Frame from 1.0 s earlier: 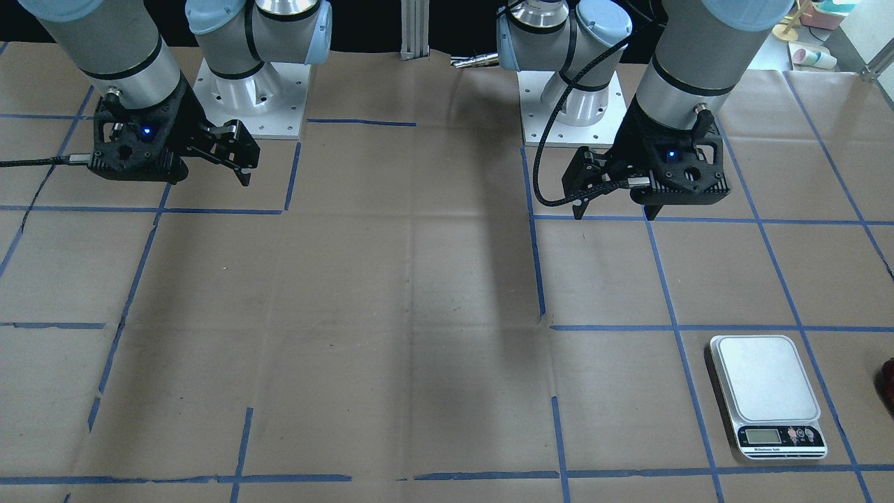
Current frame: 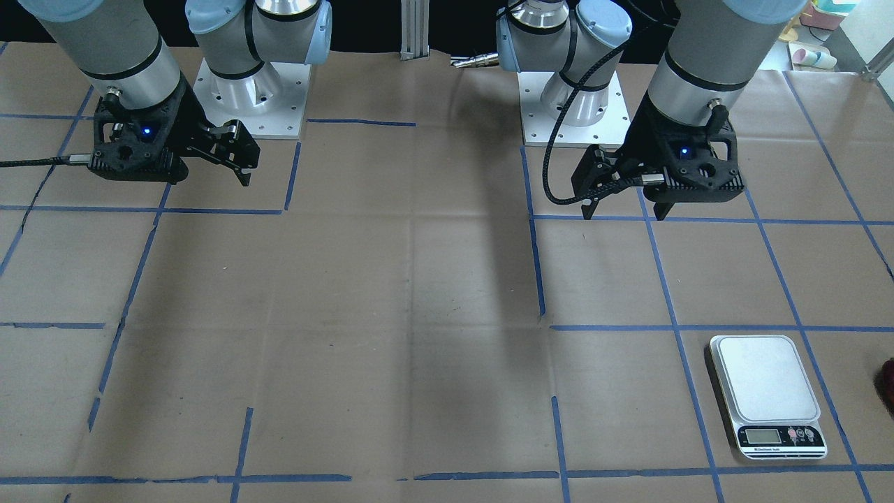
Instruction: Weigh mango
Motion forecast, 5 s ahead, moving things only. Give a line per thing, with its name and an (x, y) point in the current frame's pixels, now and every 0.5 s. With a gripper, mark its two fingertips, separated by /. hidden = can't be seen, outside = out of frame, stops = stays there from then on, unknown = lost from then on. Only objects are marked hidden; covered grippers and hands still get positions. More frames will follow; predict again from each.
red-yellow mango: (893, 387) (893, 387) (893, 387) (893, 387) (893, 387) (893, 387) (890, 383) (885, 378) (878, 373) (821, 383) (786, 388)
robot's left gripper: (655, 216)/(590, 215) (773, 225)/(710, 228) outside/(875, 265) outside outside outside/(879, 395) outside/(874, 394) outside (885, 371)/(851, 375) (806, 381)/(774, 385) (801, 383)/(762, 390)

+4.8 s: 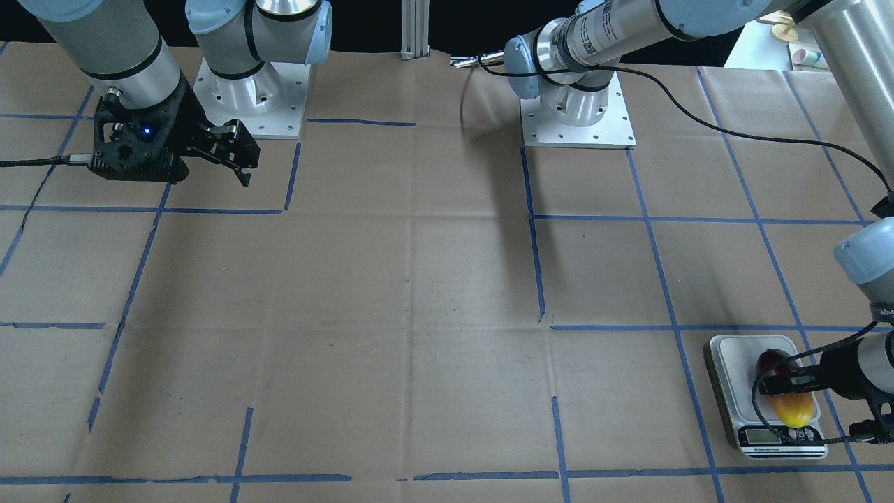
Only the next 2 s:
robot's left gripper: (794, 383)/(761, 388) (836, 377)/(786, 385) (828, 319)/(773, 335) (679, 262)/(617, 276) (627, 211)/(564, 213)

